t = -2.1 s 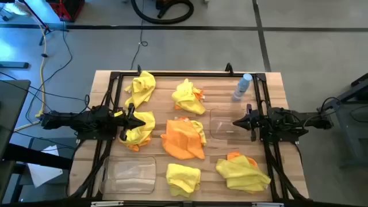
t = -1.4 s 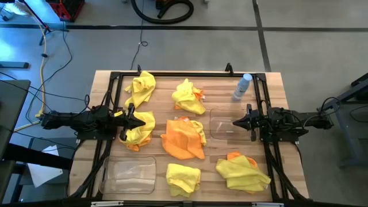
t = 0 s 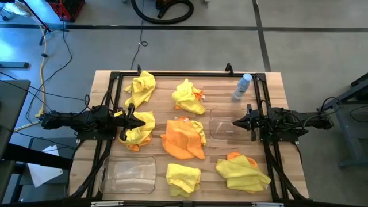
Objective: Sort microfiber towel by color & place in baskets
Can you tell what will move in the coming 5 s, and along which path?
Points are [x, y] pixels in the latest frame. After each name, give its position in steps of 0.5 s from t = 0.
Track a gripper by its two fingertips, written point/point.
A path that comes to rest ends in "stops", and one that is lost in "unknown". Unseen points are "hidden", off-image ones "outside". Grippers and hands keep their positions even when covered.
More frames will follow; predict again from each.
yellow microfiber towel: [189, 97] [189, 97] [189, 97] [189, 97] [189, 97] [189, 97] [189, 97] [189, 98] [189, 98] [189, 97] [194, 90]
robot's right gripper: [233, 123]/[233, 123] [233, 123]/[233, 123] [233, 123]/[233, 123] [233, 117]/[233, 117] [234, 102]/[234, 102] [207, 79]/[207, 79] [189, 84]/[192, 80] [183, 96]/[189, 89] [184, 101]/[189, 95] [186, 95]/[186, 95] [193, 85]/[193, 85]

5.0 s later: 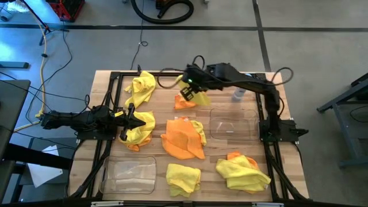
yellow microfiber towel: [194, 90] [214, 101] [237, 114] [236, 124] [232, 128] stops
robot's right gripper: [193, 85]/[193, 85] [215, 97]/[215, 97] [240, 109]/[240, 109] [238, 120]/[238, 120] [227, 125]/[227, 125] [228, 130]/[228, 130] [227, 132]/[230, 131] [227, 128]/[231, 127] [231, 125]/[234, 124] stops

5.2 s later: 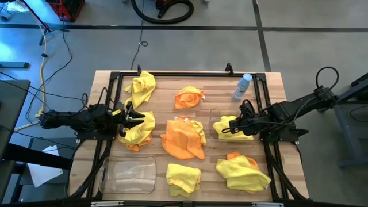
orange microfiber towel: [182, 139] [182, 139] [182, 139] [182, 139] [182, 139] [181, 140] [178, 142] [172, 147] [157, 159] [142, 171] [132, 181]
robot's left gripper: [145, 116]/[144, 121] [152, 115]/[152, 119] [174, 125]/[174, 130] [179, 136]/[179, 141] [173, 146]/[173, 150] [173, 147]/[173, 148] [179, 141]/[179, 141] [164, 143]/[164, 143] [127, 169]/[127, 169] [125, 179]/[125, 179] [125, 176]/[125, 176]
robot's right gripper: [232, 123]/[232, 123] [234, 123]/[234, 123] [239, 121]/[239, 121] [247, 117]/[247, 117] [249, 117]/[249, 117] [248, 117]/[248, 117] [248, 115]/[248, 115] [248, 115]/[248, 115] stops

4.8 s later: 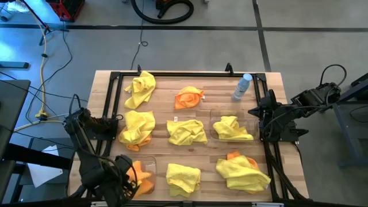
robot's left gripper: [124, 178]/[124, 178] [130, 174]/[130, 174] [131, 173]/[132, 173] [131, 173]/[135, 175] [125, 179]/[130, 180] [127, 178]/[131, 179] [125, 174]/[129, 176] [139, 158]/[140, 160] [150, 141]/[150, 141] [141, 135]/[141, 135] [136, 130]/[136, 130]
robot's right gripper: [248, 112]/[248, 112] [248, 112]/[248, 112] [248, 112]/[248, 112] [248, 112]/[248, 112] [248, 112]/[248, 112] [248, 112]/[248, 112] [248, 112]/[248, 112] [246, 111]/[246, 111] [220, 121]/[220, 121] [196, 123]/[196, 123] [186, 127]/[188, 123]

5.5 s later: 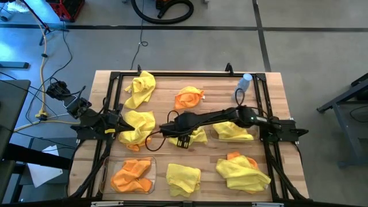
yellow microfiber towel: [187, 132] [186, 130] [185, 127] [186, 123] [194, 112] [219, 115] [231, 124] [232, 126] stops
robot's left gripper: [135, 130]/[135, 130] [135, 130]/[135, 130] [135, 130]/[135, 130] [135, 130]/[135, 130] [135, 129]/[135, 129] [138, 126]/[138, 126] [141, 127]/[141, 127] [144, 128]/[144, 128] stops
robot's right gripper: [186, 135]/[188, 127] [185, 138]/[186, 132] [184, 135]/[184, 134] [180, 122]/[180, 122] [198, 114]/[198, 114] [221, 114]/[221, 114] [239, 123]/[239, 123] [241, 129]/[241, 129] [240, 133]/[241, 128] [237, 130]/[239, 123] [236, 136]/[238, 132]

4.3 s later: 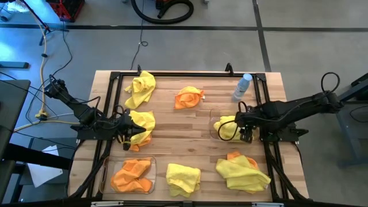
orange microfiber towel: [188, 98] [188, 98] [188, 98] [188, 98] [188, 98] [188, 98] [188, 98] [187, 99] [186, 100] [182, 103] [167, 118]
robot's left gripper: [146, 130]/[146, 130] [146, 130]/[146, 130] [146, 130]/[146, 130] [150, 127]/[150, 127] [174, 120]/[174, 120] [197, 103]/[198, 105] [189, 87]/[193, 91] [185, 93]/[189, 96] [184, 99]/[184, 99] [183, 100]/[183, 100] [171, 113]/[171, 113]
robot's right gripper: [240, 132]/[241, 125] [236, 132]/[238, 128] [236, 137]/[237, 134] [236, 134]/[237, 131] [240, 128]/[240, 128] [239, 123]/[239, 123] [241, 122]/[241, 122] [240, 118]/[240, 118] stops

